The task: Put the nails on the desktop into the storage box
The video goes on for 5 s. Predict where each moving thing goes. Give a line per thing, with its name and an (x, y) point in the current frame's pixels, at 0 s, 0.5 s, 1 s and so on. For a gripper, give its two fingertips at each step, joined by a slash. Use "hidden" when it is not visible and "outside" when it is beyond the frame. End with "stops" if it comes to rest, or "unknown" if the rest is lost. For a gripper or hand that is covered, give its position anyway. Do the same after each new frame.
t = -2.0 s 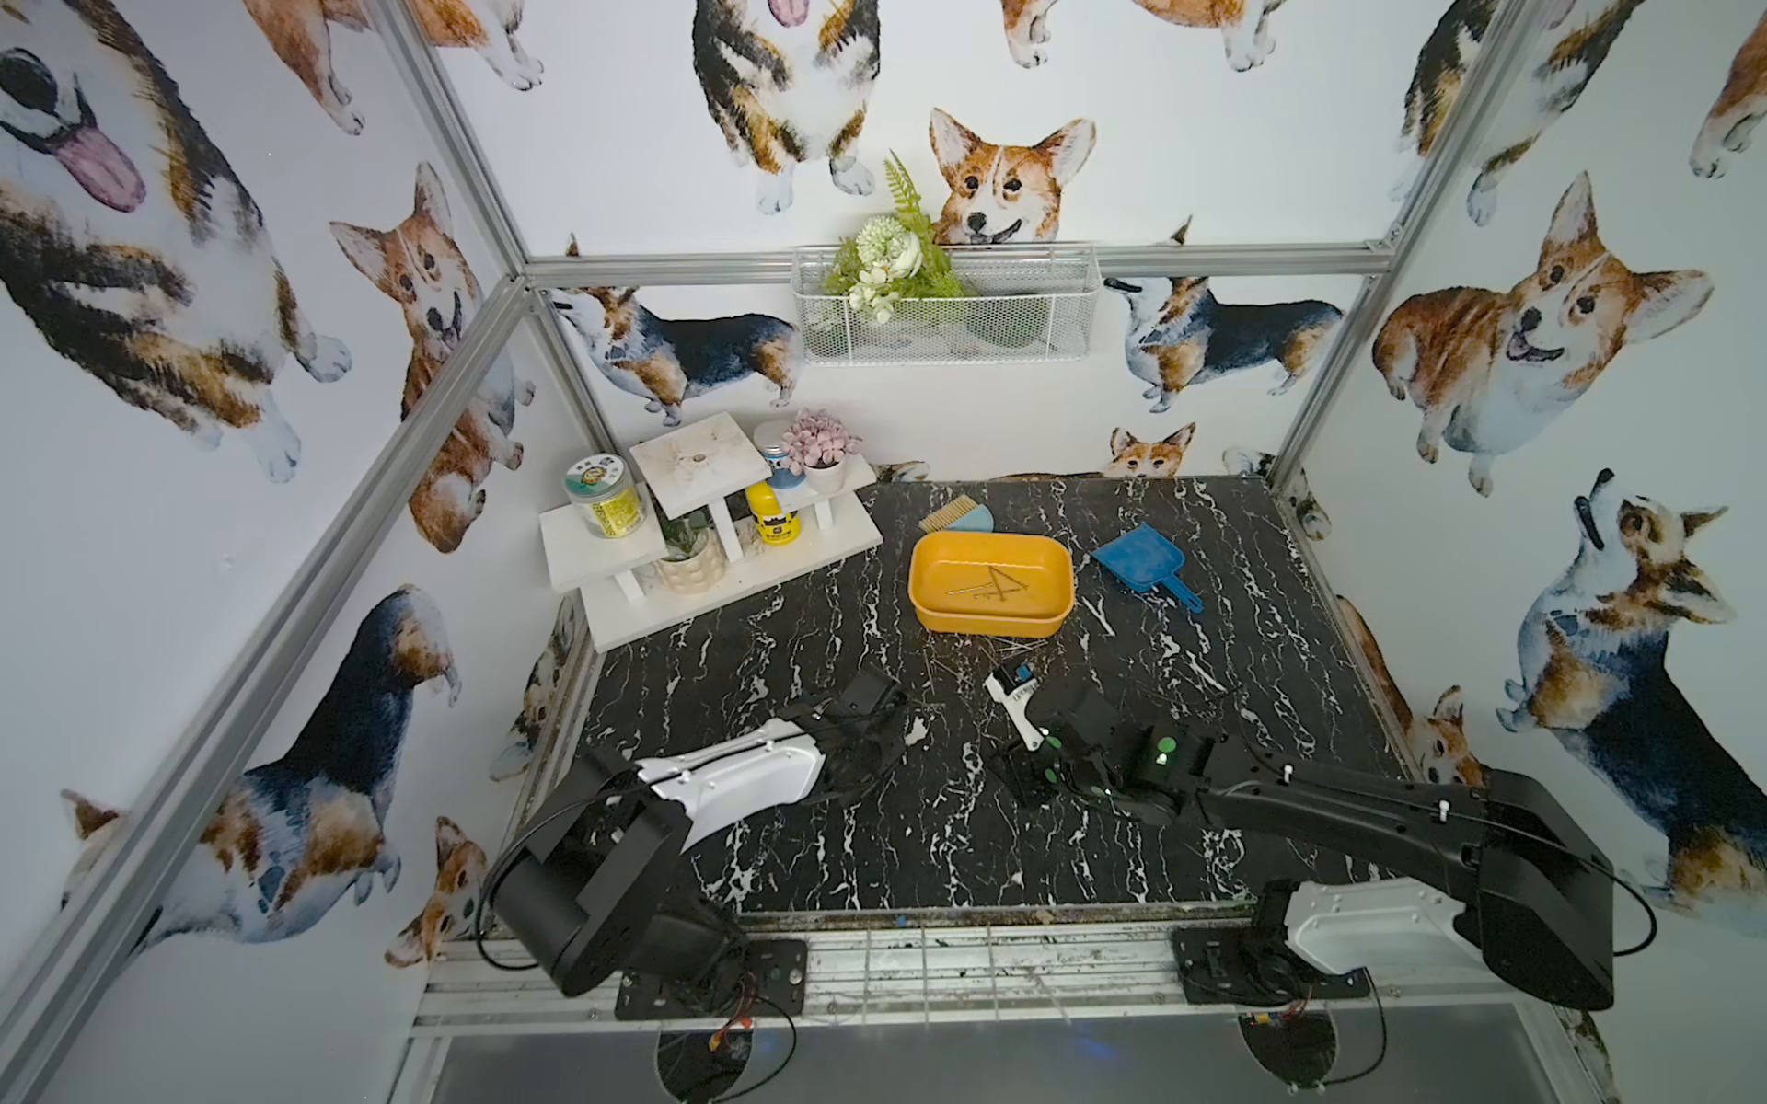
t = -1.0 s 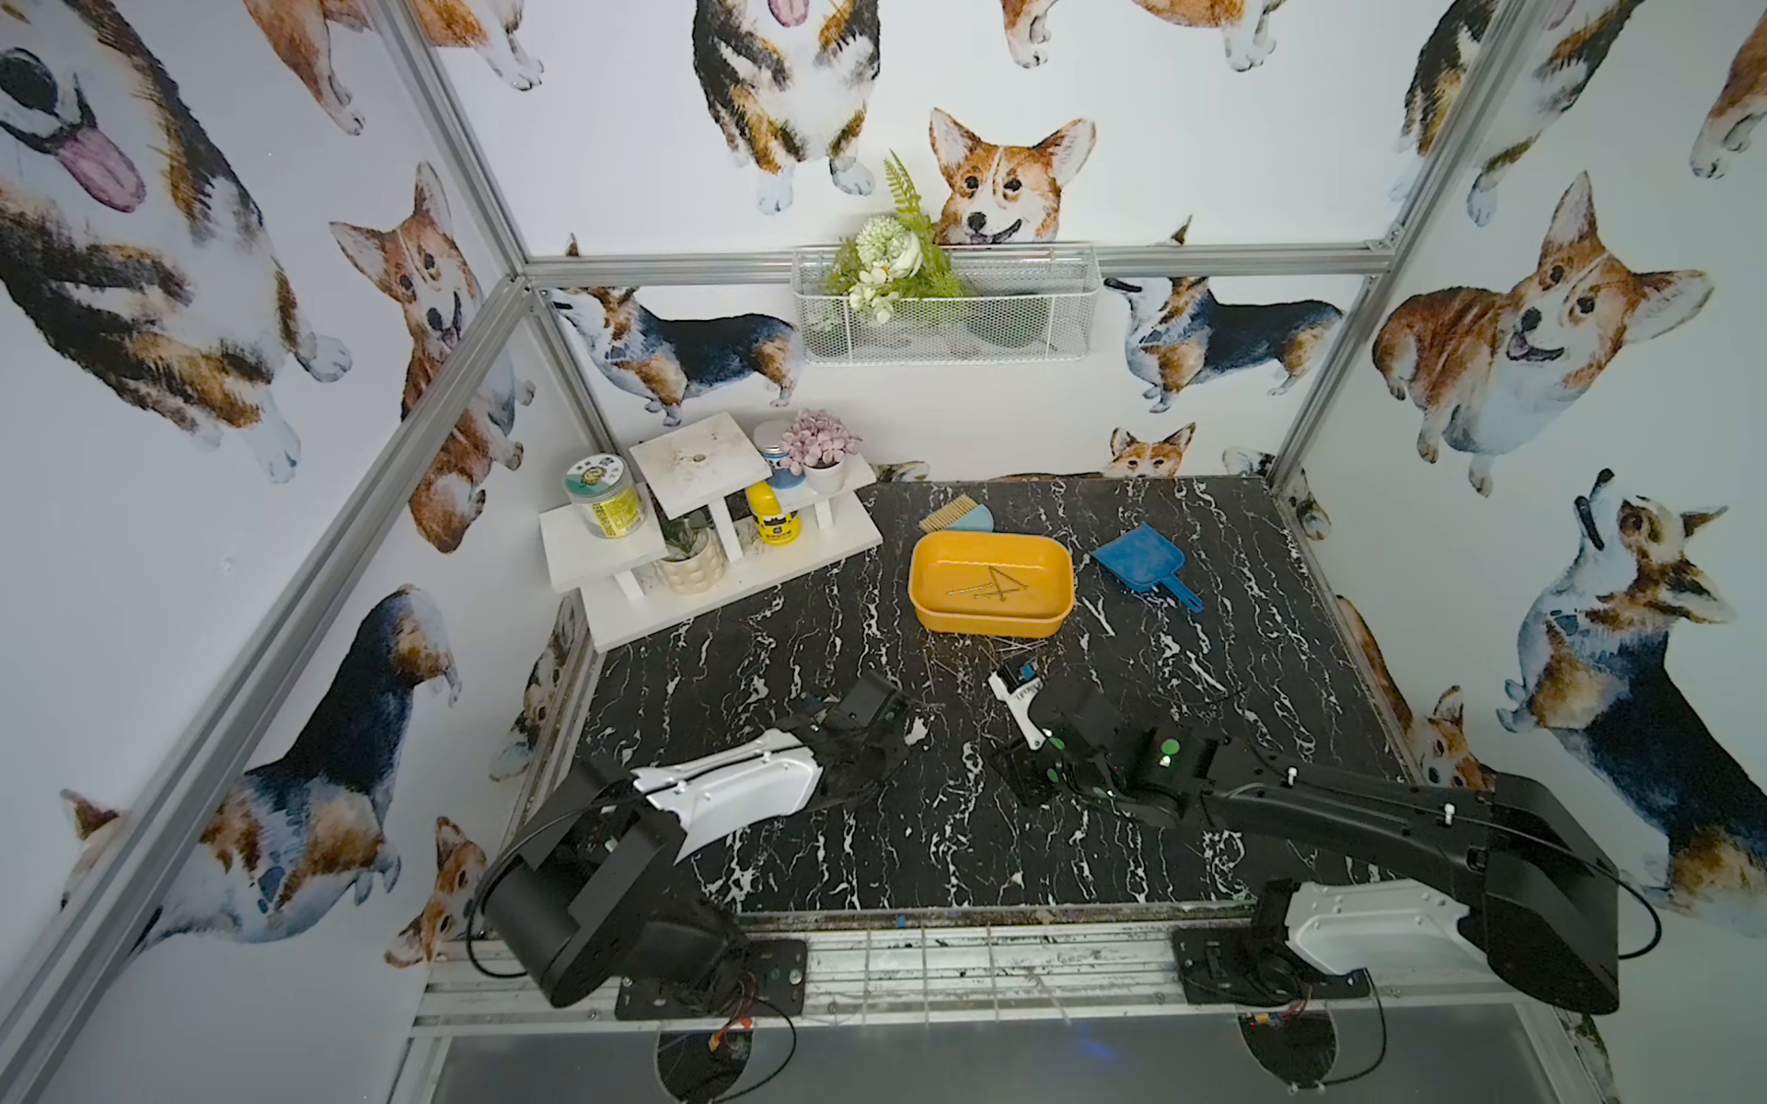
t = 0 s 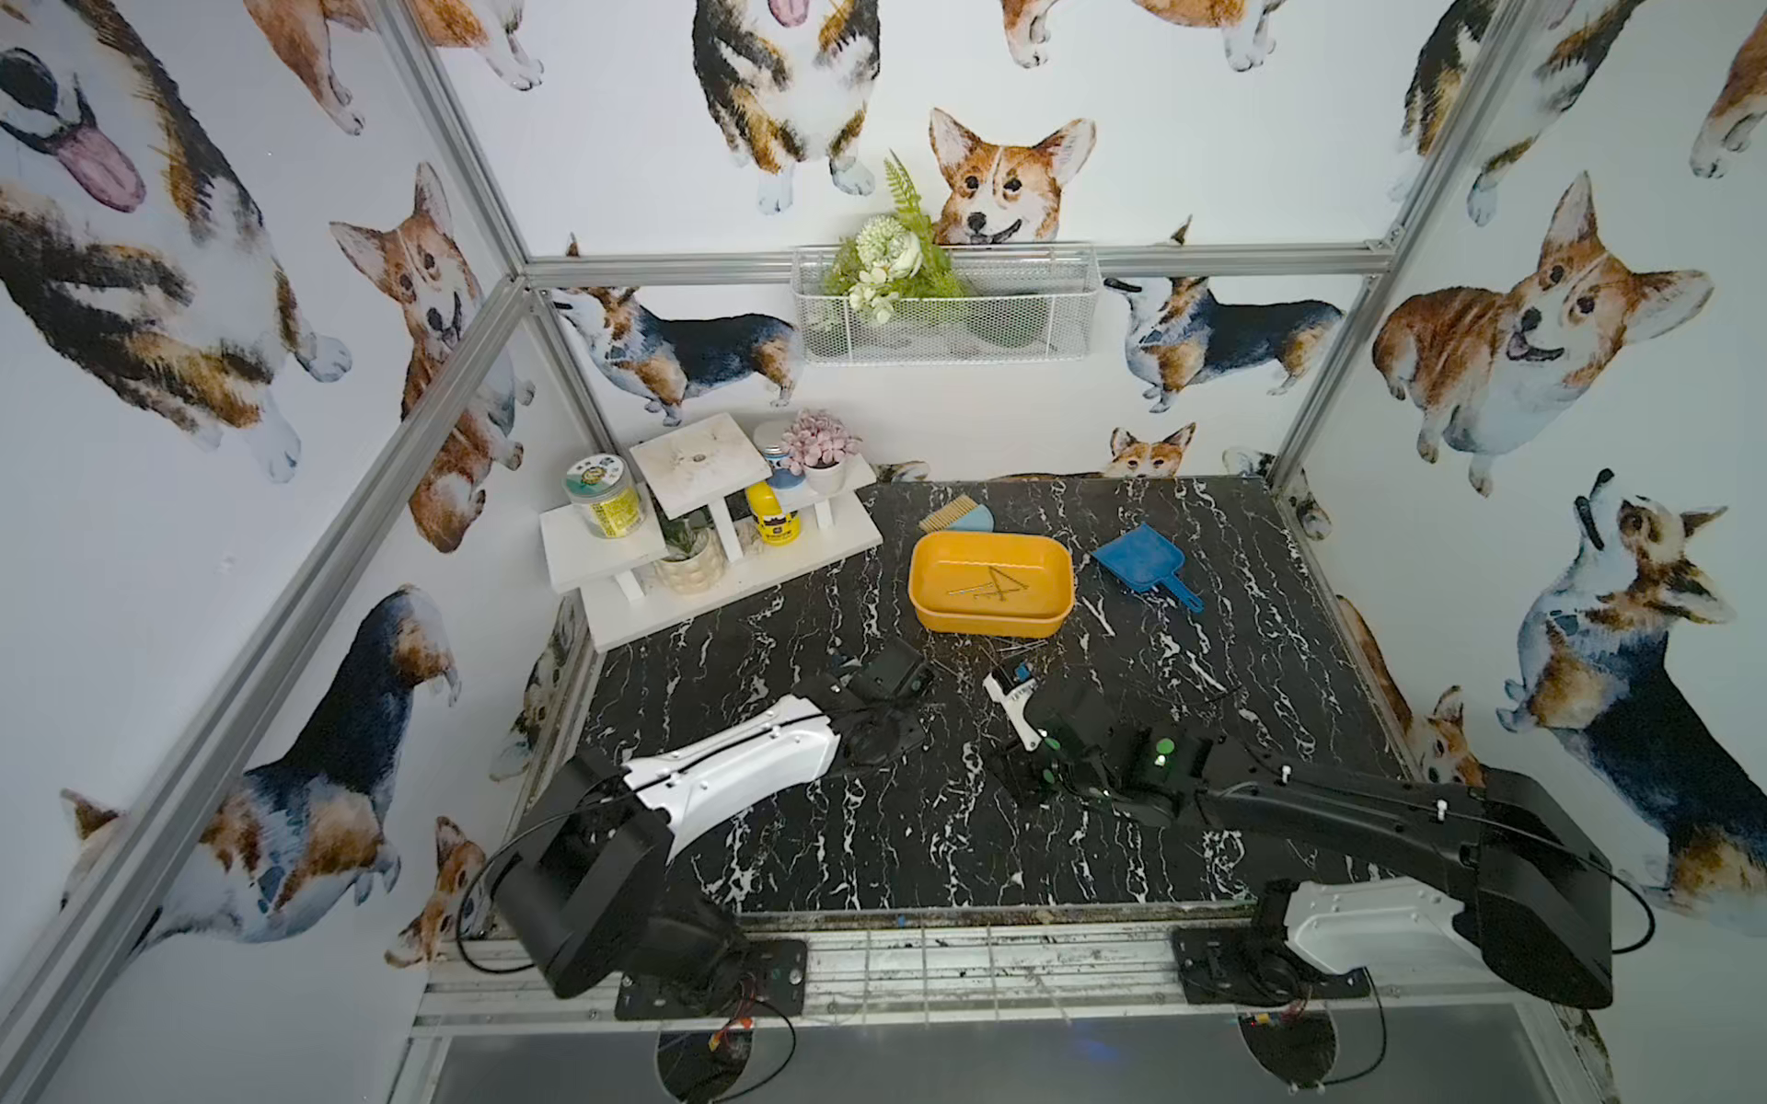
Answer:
left gripper: (873, 767)/(897, 759) (898, 768)/(923, 760) (903, 771)/(928, 763) (903, 773)/(928, 765) (906, 777)/(931, 769) (904, 783)/(929, 774) (878, 769)/(901, 767) (795, 738)/(812, 758) (777, 751)/(793, 773) (774, 756)/(790, 778) (786, 746)/(802, 772)
right gripper: (1005, 778)/(1024, 803) (1008, 778)/(1027, 803) (1008, 778)/(1027, 803) (1008, 779)/(1027, 804) (1008, 781)/(1027, 806) (1007, 782)/(1027, 806) (988, 792)/(1007, 816) (909, 828)/(928, 846) (879, 837)/(897, 851) (883, 840)/(897, 851) (897, 840)/(902, 845)

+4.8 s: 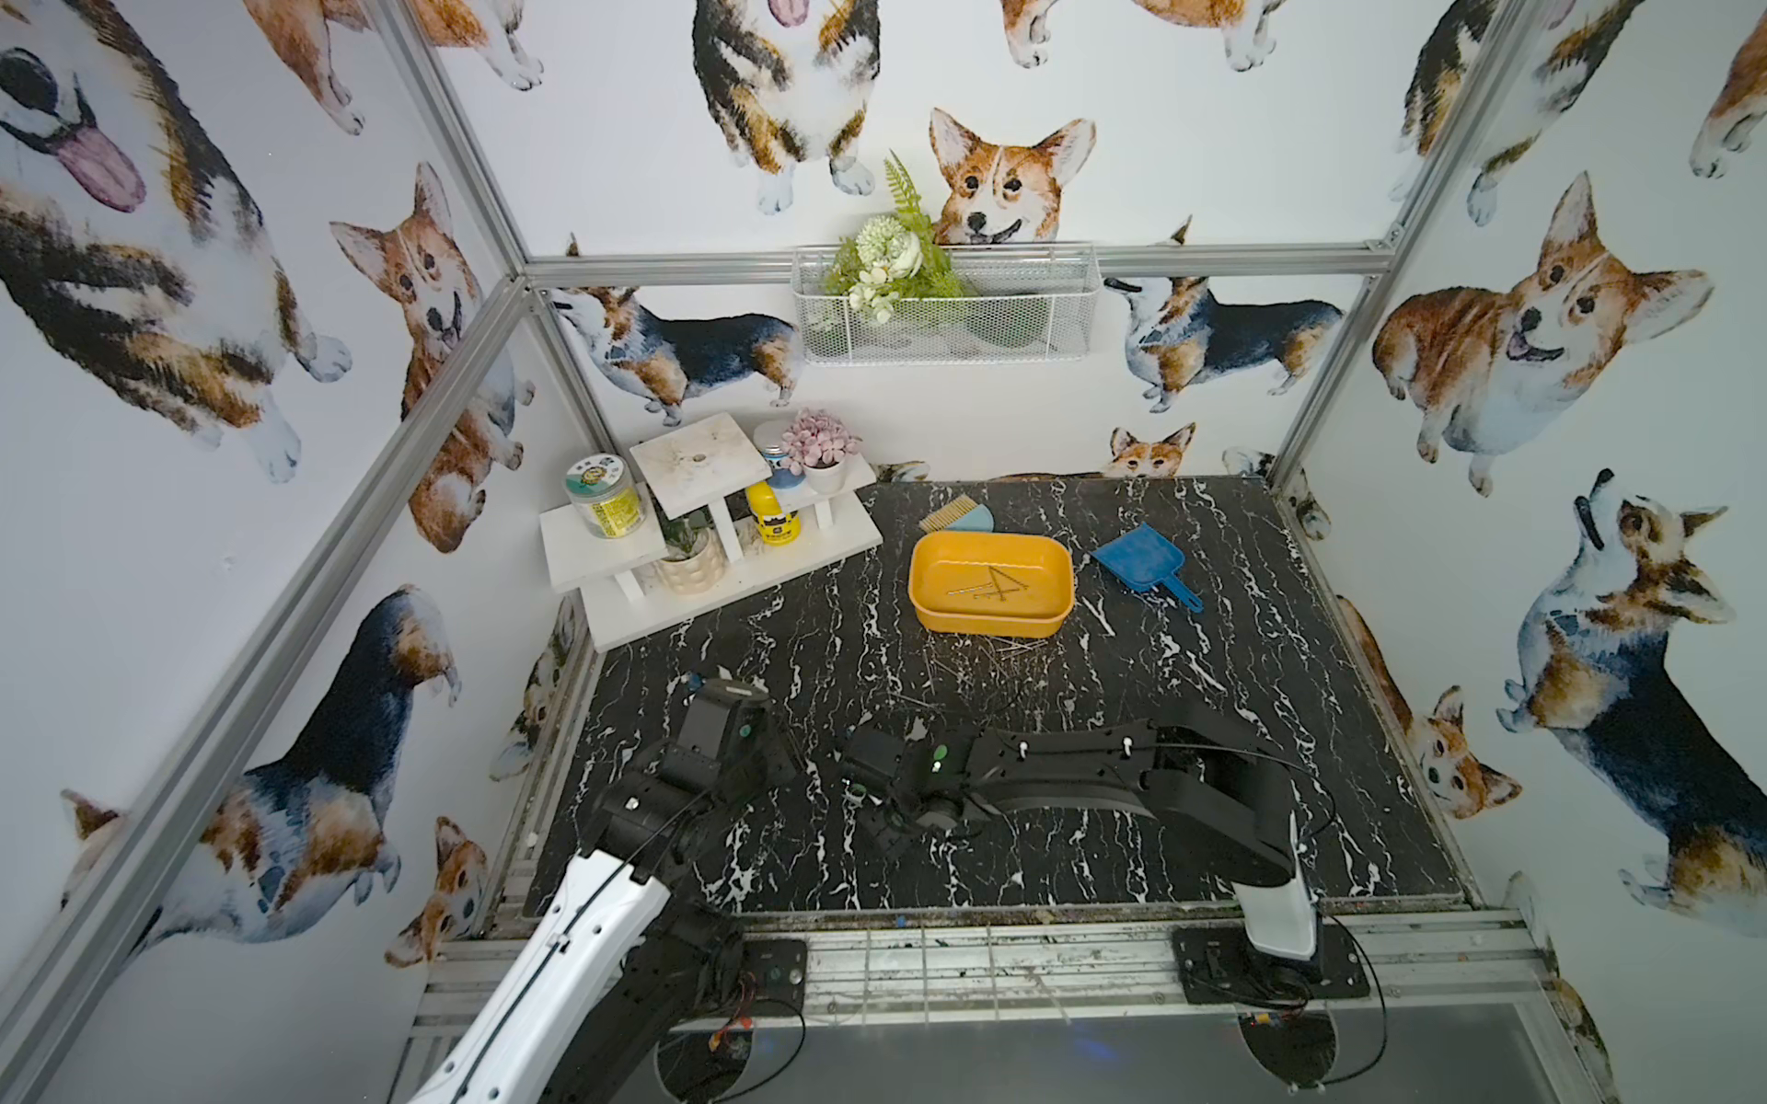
thin metal nail: (892, 845) (912, 840) (939, 828) (966, 787) (999, 671) (995, 604) (992, 586) hidden hidden hidden hidden
left gripper: (776, 756)/(792, 778) (800, 732)/(817, 763) (826, 709)/(842, 748) (848, 698)/(859, 737) (864, 671)/(873, 704) (866, 645)/(877, 672) (856, 654)/(871, 672) (855, 681)/(874, 698) (842, 723)/(861, 740) (817, 751)/(836, 767) (820, 759)/(839, 773)
right gripper: (889, 842)/(894, 847) (909, 837)/(914, 843) (936, 825)/(941, 831) (964, 784)/(969, 789) (997, 668)/(1002, 673) (994, 601)/(1000, 607) (992, 570)/(1004, 585) (976, 628)/(992, 646) (925, 662)/(944, 682) (875, 671)/(894, 687) (878, 686)/(898, 702)

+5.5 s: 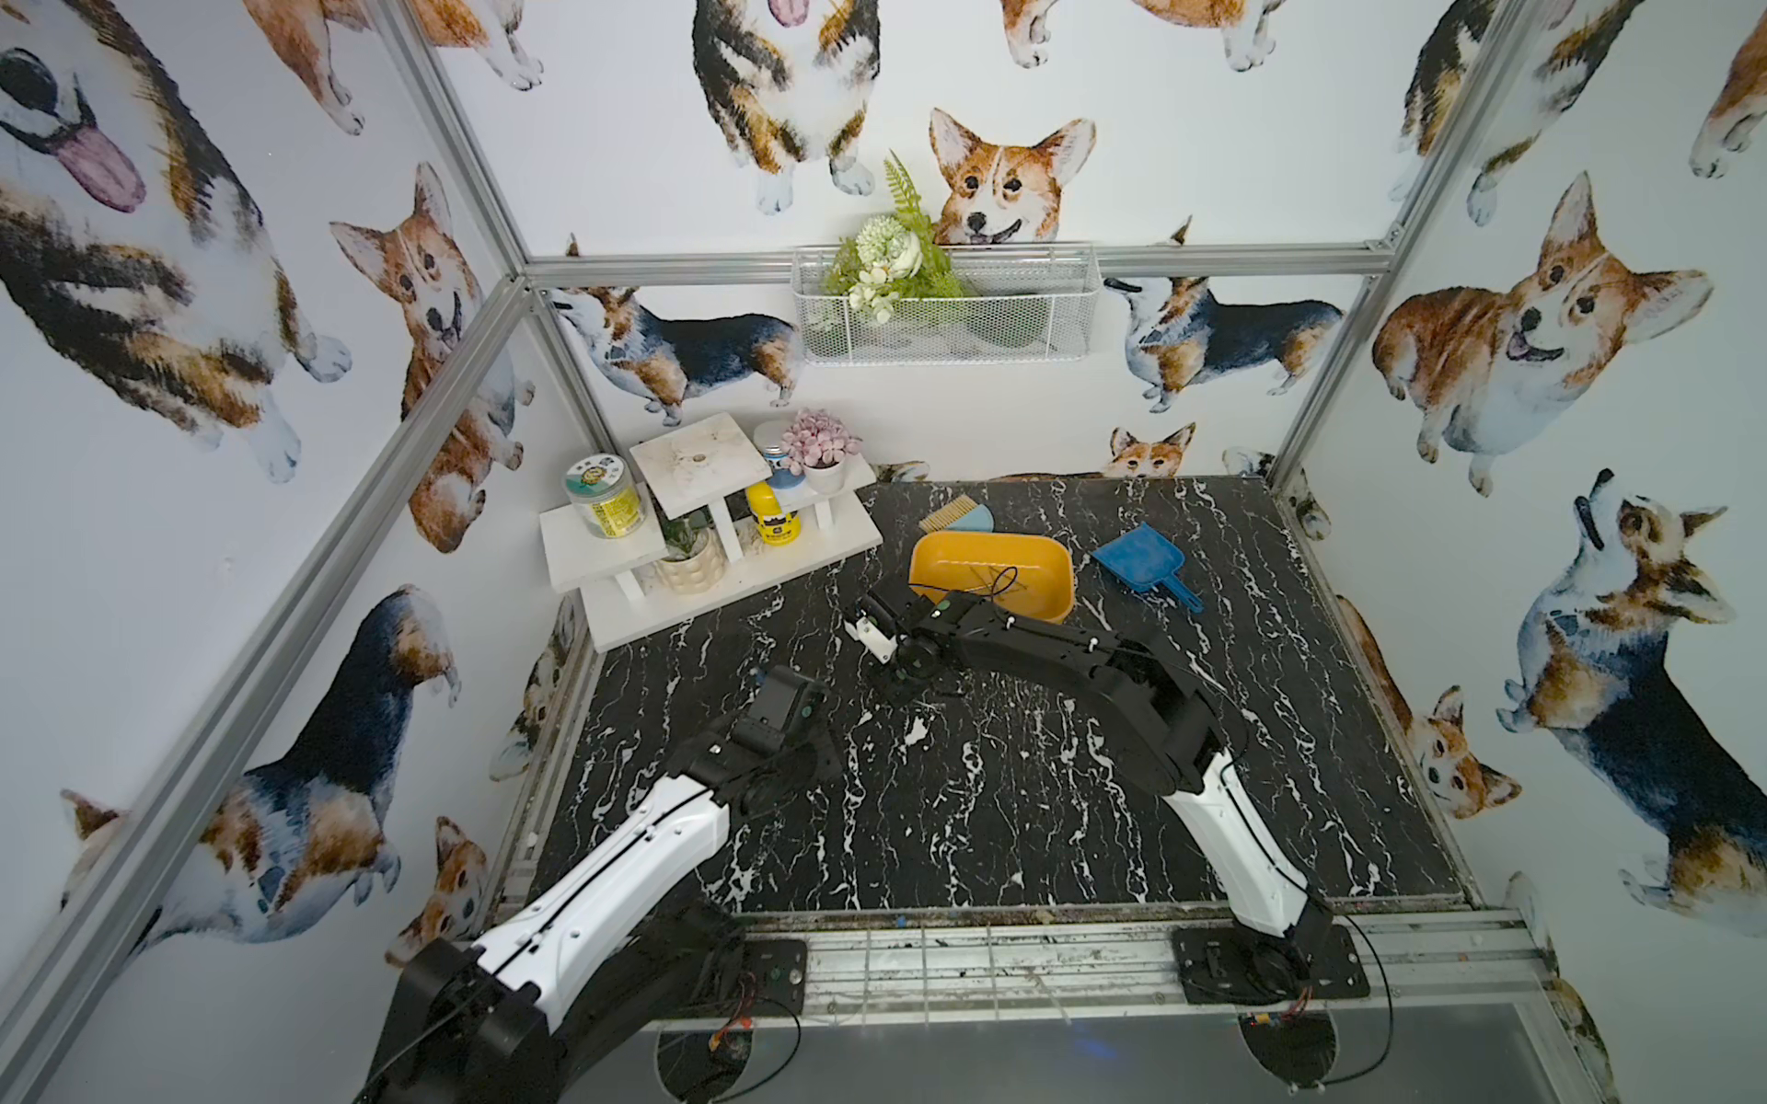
thin metal nail: (892, 709) (892, 709) (892, 709) (903, 709) (919, 694) (935, 679) (977, 600) (989, 581) stops
left gripper: (820, 762)/(839, 776) (820, 762)/(839, 776) (820, 762)/(839, 776) (826, 759)/(845, 773) (828, 749)/(847, 763) (831, 739)/(850, 753) (843, 711)/(862, 725) (861, 691)/(880, 705) (888, 678)/(910, 677) (914, 663)/(939, 657) (925, 660)/(947, 654)
right gripper: (881, 693)/(900, 709) (878, 698)/(897, 715) (889, 707)/(894, 712) (900, 707)/(906, 712) (916, 692)/(922, 697) (933, 676)/(938, 682) (973, 595)/(980, 601) (981, 561)/(994, 572) (1001, 566)/(1014, 581) (1042, 615)/(1056, 634) (1057, 660)/(1074, 679)

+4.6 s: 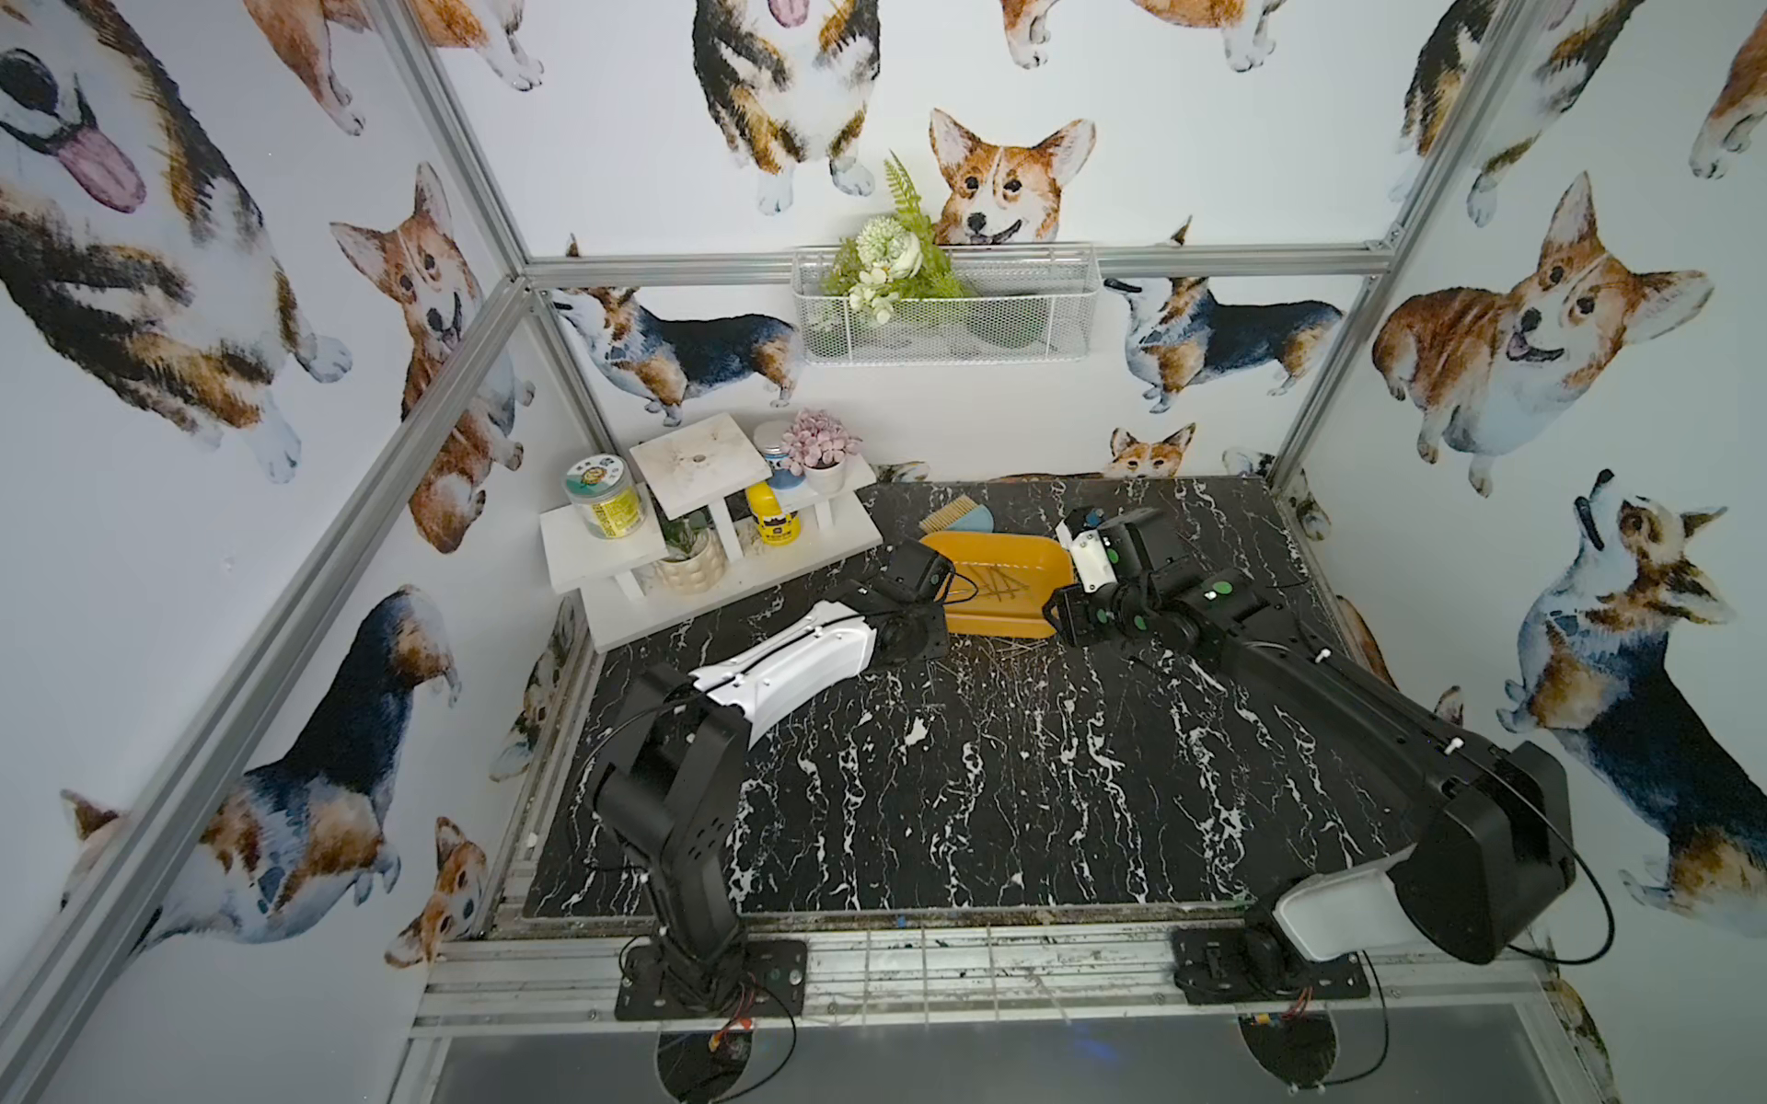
right gripper: (1052, 627)/(1066, 646) (1058, 661)/(1075, 681) (1060, 668)/(1077, 687) (1061, 669)/(1077, 688) (1063, 670)/(1079, 690) stops

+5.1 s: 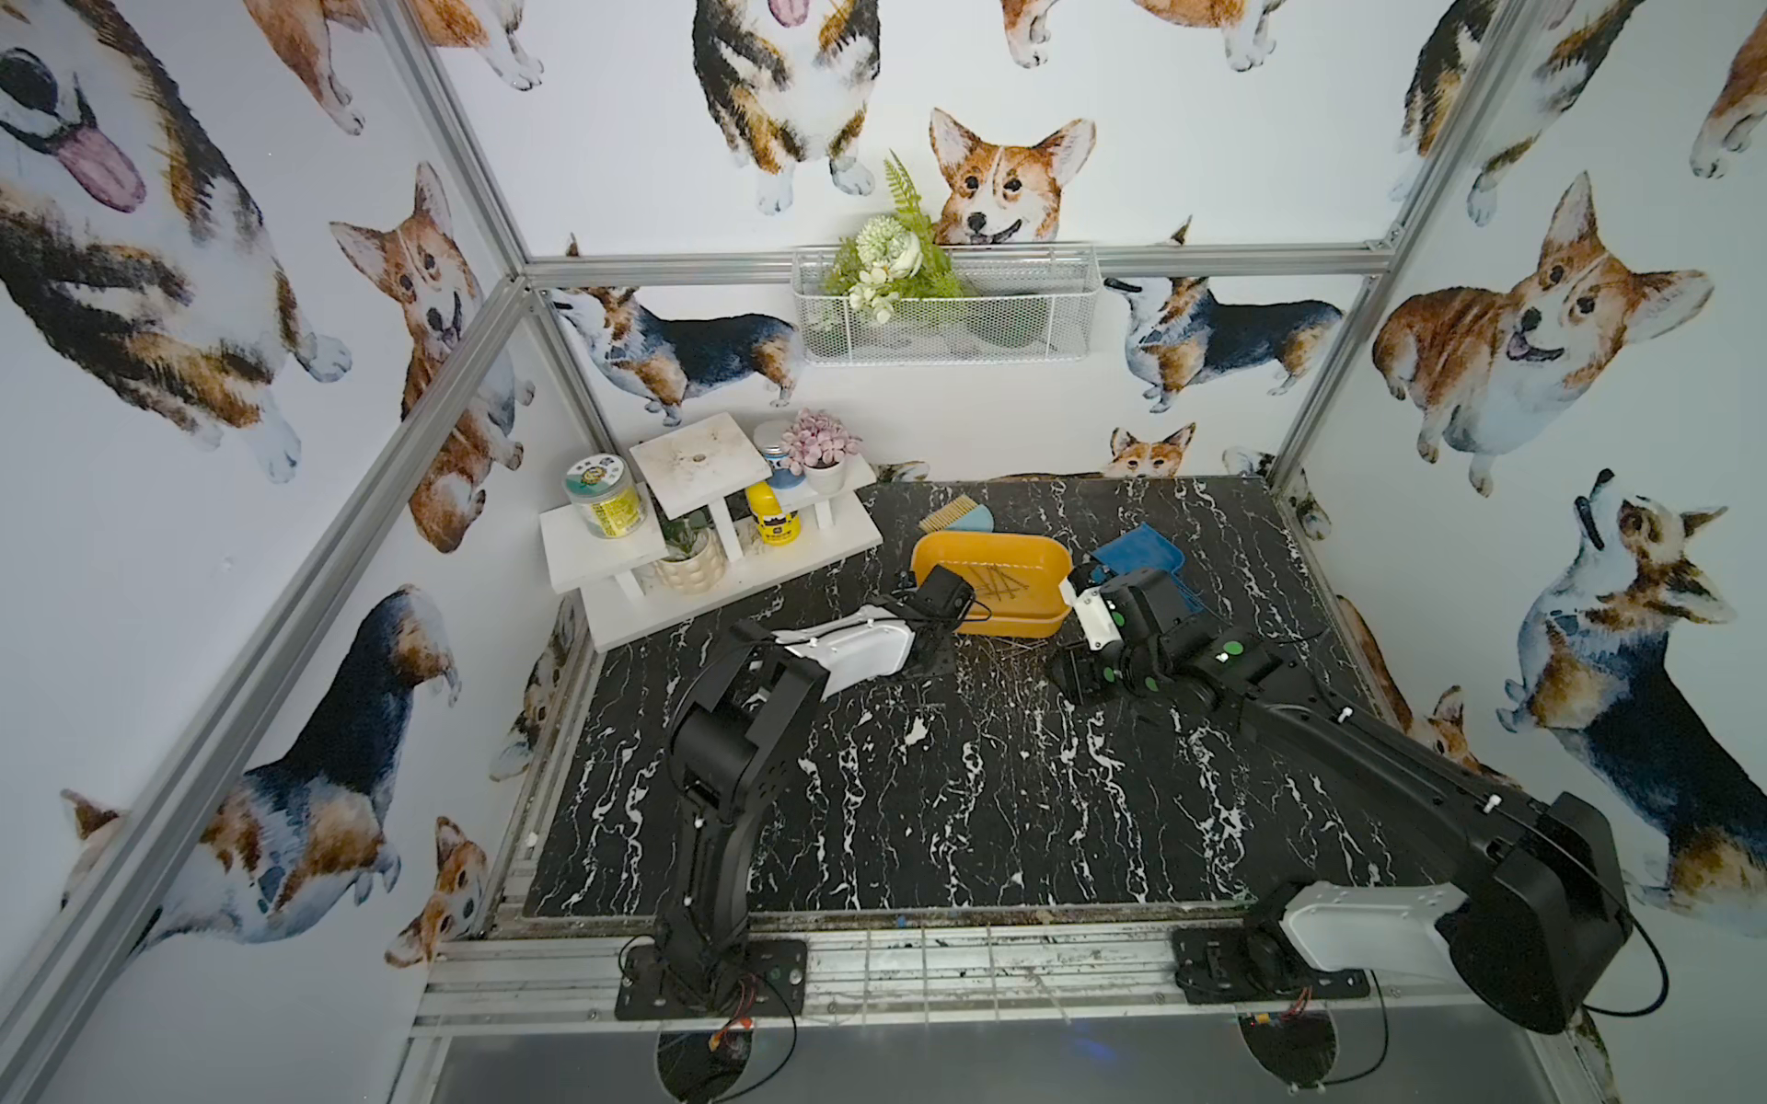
thin metal nail: (931, 679) (931, 679) (931, 679) (931, 679) (937, 652) (962, 594) hidden hidden hidden (988, 585) hidden
left gripper: (928, 673)/(944, 668) (925, 682)/(941, 676) (925, 685)/(940, 681) (926, 686)/(936, 684) (934, 655)/(940, 654) (956, 592)/(966, 589) (972, 575)/(990, 570) (978, 591)/(1002, 584) (953, 631)/(979, 623) (907, 677)/(929, 680) (885, 693)/(899, 718)
right gripper: (1055, 682)/(1071, 701) (1055, 682)/(1071, 701) (1055, 682)/(1071, 701) (1055, 682)/(1071, 701) (1056, 683)/(1072, 702) (1065, 686)/(1081, 705) (1074, 684)/(1091, 704) (1080, 677)/(1096, 698) (1054, 656)/(1071, 677) (999, 630)/(1016, 650) (956, 628)/(973, 648)

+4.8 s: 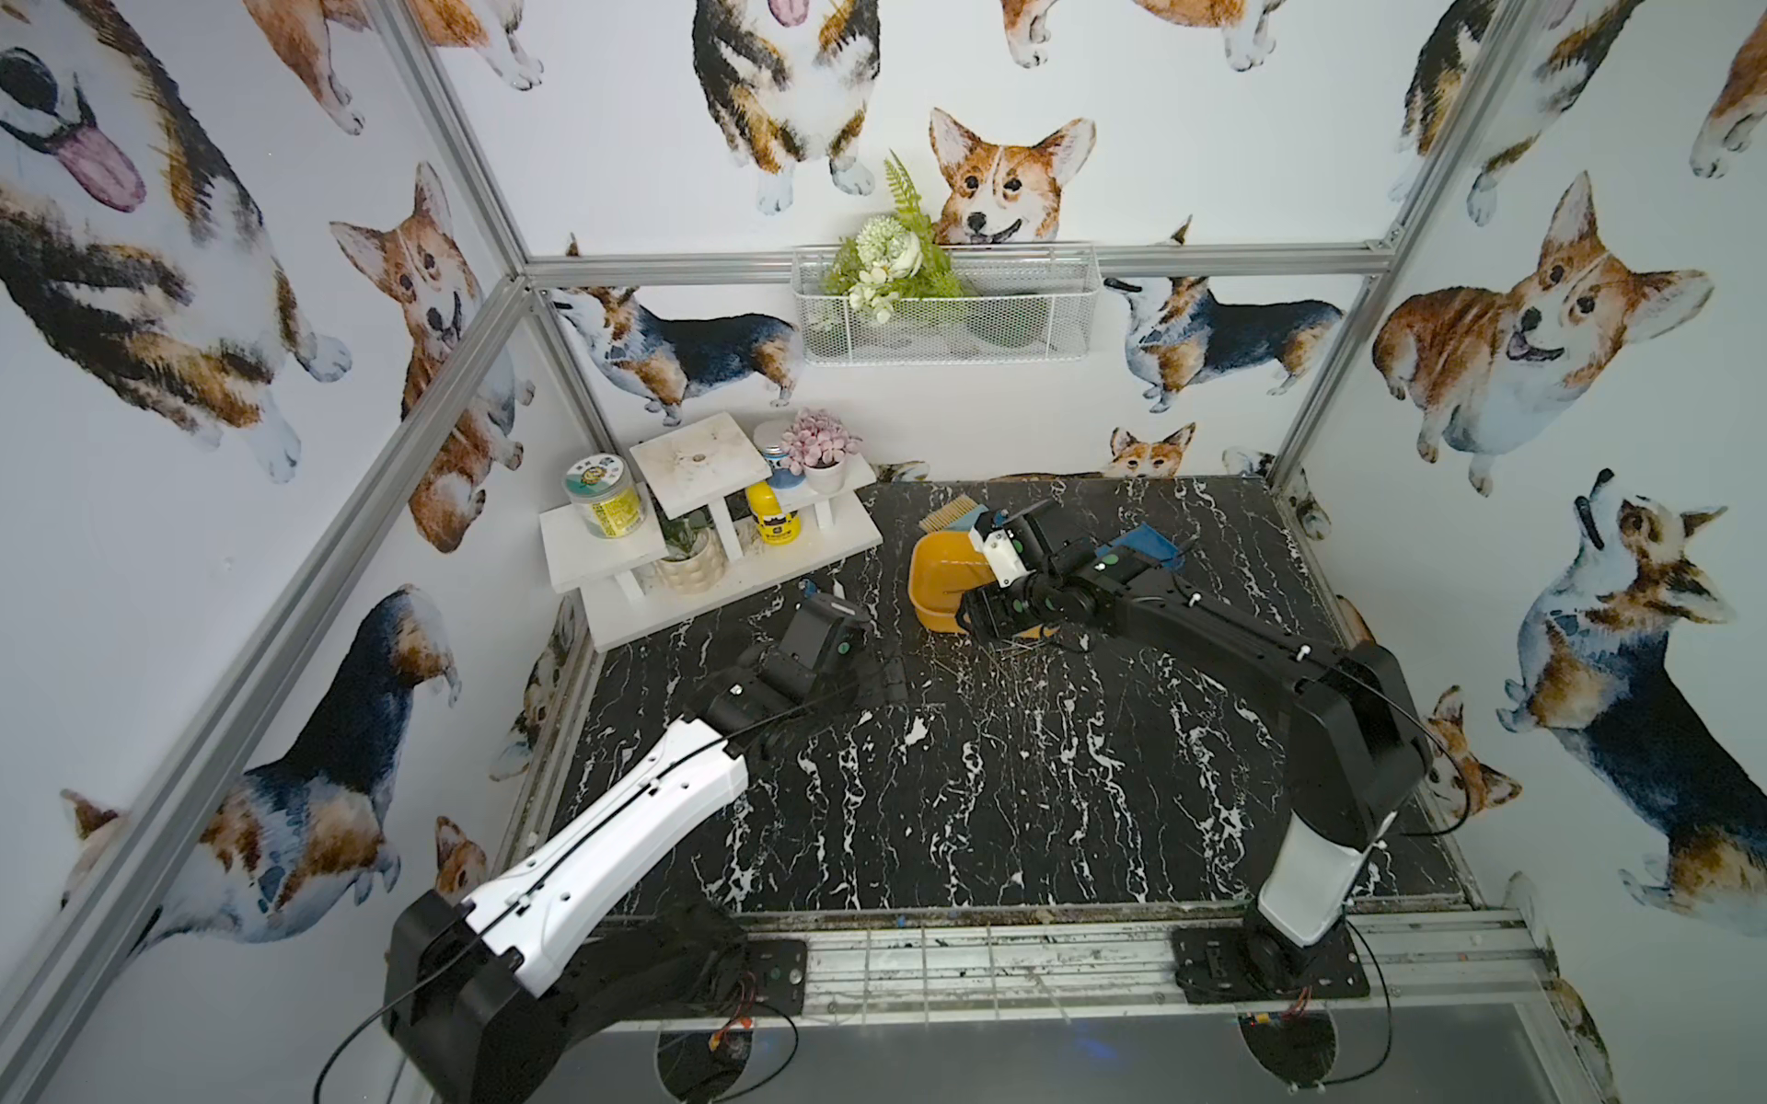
right gripper: (961, 621)/(977, 640) (947, 643)/(964, 662) (953, 679)/(971, 696) (958, 691)/(976, 708) (961, 689)/(979, 705) (965, 688)/(980, 704) (967, 689)/(980, 702) (970, 689)/(981, 700) (968, 702)/(982, 715) stops

